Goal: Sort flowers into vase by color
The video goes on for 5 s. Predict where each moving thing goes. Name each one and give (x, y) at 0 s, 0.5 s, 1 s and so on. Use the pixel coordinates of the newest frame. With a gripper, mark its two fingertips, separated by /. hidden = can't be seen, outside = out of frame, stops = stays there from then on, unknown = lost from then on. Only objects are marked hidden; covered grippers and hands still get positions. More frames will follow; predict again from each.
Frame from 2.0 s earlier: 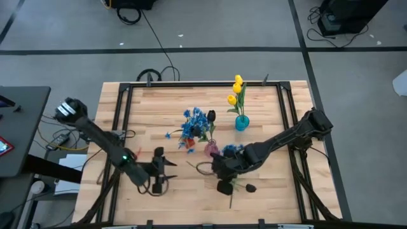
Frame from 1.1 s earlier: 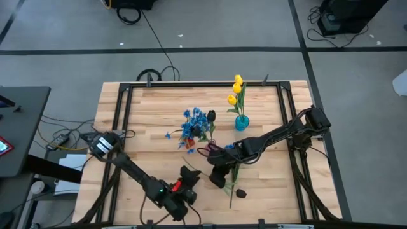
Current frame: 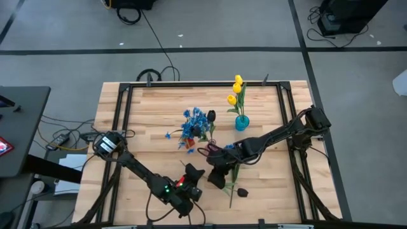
black tulip: (221, 183) (224, 185) (230, 185) (240, 187) (241, 170) (242, 160) (242, 160) (242, 160) (240, 152) (235, 143) (228, 134)
black tulip: (211, 125) (211, 125) (211, 125) (211, 125) (211, 125) (211, 125) (211, 125) (211, 125) (211, 125) (210, 122) (207, 116)
robot's left gripper: (205, 170)/(205, 170) (204, 172)/(204, 172) (211, 174)/(211, 174) (222, 178)/(222, 178) (229, 166)/(229, 166) (232, 163)/(232, 163) (232, 163)/(232, 163) (225, 159)/(229, 167) (212, 174)/(217, 184) (211, 179)/(212, 191) (194, 179)/(194, 191)
robot's right gripper: (208, 181)/(209, 177) (215, 168)/(216, 161) (241, 164)/(242, 157) (247, 172)/(246, 165) (237, 173)/(235, 164) (231, 168)/(229, 159) (231, 164)/(231, 162) (231, 163)/(230, 161) (229, 150)/(229, 148) (226, 144)/(226, 142) (217, 138)/(217, 136)

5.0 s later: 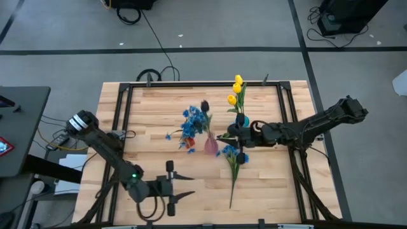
black tulip: (228, 134) (228, 136) (220, 129) (212, 128) (209, 128) (213, 130) (214, 132) (214, 134) stops
robot's left gripper: (195, 179)/(195, 190) (191, 181)/(192, 193) (191, 190)/(190, 202) (190, 189)/(189, 201) (190, 189)/(189, 201) (189, 191)/(188, 203) (182, 181)/(181, 193) (173, 153)/(173, 164) (171, 136)/(173, 145) (171, 136)/(173, 145) (171, 141)/(173, 151)
robot's right gripper: (217, 138)/(217, 136) (218, 140)/(219, 138) (213, 131)/(213, 130) (207, 130)/(208, 129) (206, 133)/(207, 132) (209, 135)/(211, 129) (221, 136)/(223, 128) (235, 133)/(236, 125) (241, 138)/(242, 131) (241, 161)/(243, 156) (234, 180)/(239, 176)

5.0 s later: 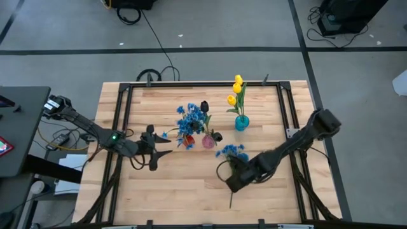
blue flower bunch: (234, 167) (234, 167) (227, 165) (216, 163) (201, 165) (188, 165) (177, 162) (177, 165) (179, 172) (180, 172) (182, 171)
blue flower bunch: (189, 124) (189, 124) (189, 124) (189, 124) (189, 124) (189, 124) (189, 124) (191, 125) (191, 128) (190, 132) (189, 137)
red vase: (189, 140) (189, 140) (189, 140) (189, 140) (189, 140) (189, 140) (189, 140) (190, 141) (189, 142) (190, 147) (190, 152)
black tulip: (198, 128) (198, 128) (198, 128) (198, 128) (198, 128) (198, 128) (198, 128) (200, 128) (201, 130) (204, 133) (208, 135)
robot's left gripper: (171, 141)/(173, 151) (167, 144)/(168, 153) (169, 155)/(167, 163) (167, 151)/(167, 159) (168, 139)/(169, 151) (174, 137)/(176, 150) (184, 133)/(187, 145) (191, 134)/(193, 146) (189, 137)/(190, 146) (186, 142)/(186, 151) (191, 150)/(189, 159)
robot's right gripper: (234, 180)/(239, 176) (229, 186)/(235, 183) (233, 184)/(235, 183) (232, 177)/(233, 177) (217, 175)/(217, 174) (200, 166)/(200, 165) (193, 164)/(193, 164) (193, 167)/(193, 166) (192, 168)/(192, 167) (188, 166)/(189, 165) (190, 164)/(190, 163)

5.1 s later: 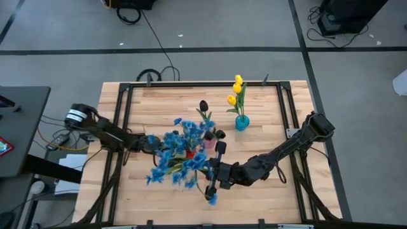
blue flower bunch: (182, 171) (185, 173) (187, 174) (200, 185) (208, 197) (206, 196) (209, 190) (209, 190) (209, 190) (210, 200) (200, 207)
blue flower bunch: (189, 138) (188, 143) (186, 152) (185, 160) (184, 164) (192, 166) (199, 168) (203, 168) (201, 170) stops
red vase: (190, 153) (193, 155) (193, 160) (191, 164) (188, 167) (190, 167) (194, 166) (197, 165) stops
robot's left gripper: (191, 150)/(190, 160) (193, 149)/(191, 160) (194, 152)/(192, 164) (188, 165)/(185, 177) (187, 161)/(187, 172) (191, 162)/(191, 172) (195, 159)/(196, 169) (198, 161)/(198, 171) (194, 158)/(195, 172) (187, 163)/(186, 178) (184, 162)/(184, 177)
robot's right gripper: (190, 163)/(190, 163) (192, 161)/(193, 160) (193, 161)/(193, 160) (204, 172)/(204, 171) (216, 184)/(216, 183) (208, 191)/(208, 190) (212, 186)/(212, 185) (212, 186)/(212, 185) (212, 186)/(212, 186) (214, 195)/(214, 195) (199, 195)/(199, 194)

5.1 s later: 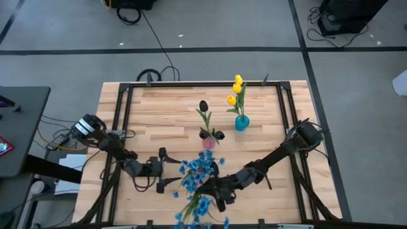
blue flower bunch: (197, 208) (189, 204) (185, 192) (194, 189) (218, 185) (207, 172) (186, 157) (168, 145) (167, 144) (165, 143) (163, 143)
robot's left gripper: (182, 163)/(182, 178) (178, 164)/(178, 179) (177, 166)/(177, 181) (177, 164)/(177, 179) (181, 164)/(180, 179) (177, 153)/(177, 168) (178, 143)/(178, 158) (179, 136)/(180, 152) (186, 135)/(185, 151) (188, 138)/(188, 144) (188, 142)/(188, 143)
robot's right gripper: (196, 193)/(196, 192) (193, 183)/(193, 182) (191, 175)/(191, 174) (202, 174)/(202, 173) (220, 174)/(221, 173) (228, 160)/(228, 159) (195, 152)/(195, 150) (184, 147)/(184, 146) (183, 145)/(183, 144) (182, 147)/(182, 145) (183, 151)/(183, 144)

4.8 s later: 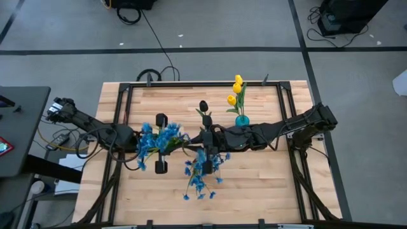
blue flower bunch: (165, 143) (160, 143) (144, 158) (144, 158) (146, 153) (150, 152) (153, 151) stops
blue flower bunch: (205, 170) (205, 170) (205, 170) (205, 170) (205, 170) (205, 170) (205, 170) (200, 168) (196, 166) (192, 165) (191, 165)
red vase: (198, 163) (198, 163) (198, 163) (198, 163) (198, 163) (198, 163) (197, 163) (195, 161) (193, 159) stops
robot's left gripper: (188, 140)/(188, 142) (185, 141)/(185, 142) (167, 157)/(167, 158) (166, 159)/(166, 160) (166, 154)/(166, 155) (170, 153)/(169, 154) (174, 154)/(174, 155) (174, 155)/(174, 155) (175, 152)/(175, 153) stops
robot's right gripper: (182, 147)/(182, 145) (192, 156)/(192, 141) (227, 179)/(226, 165) (231, 185)/(233, 175) (215, 179)/(217, 170) (203, 171)/(207, 160) (196, 170)/(200, 160) (191, 167)/(196, 156) (190, 167)/(196, 154) (187, 164)/(192, 152) (188, 165)/(192, 155)

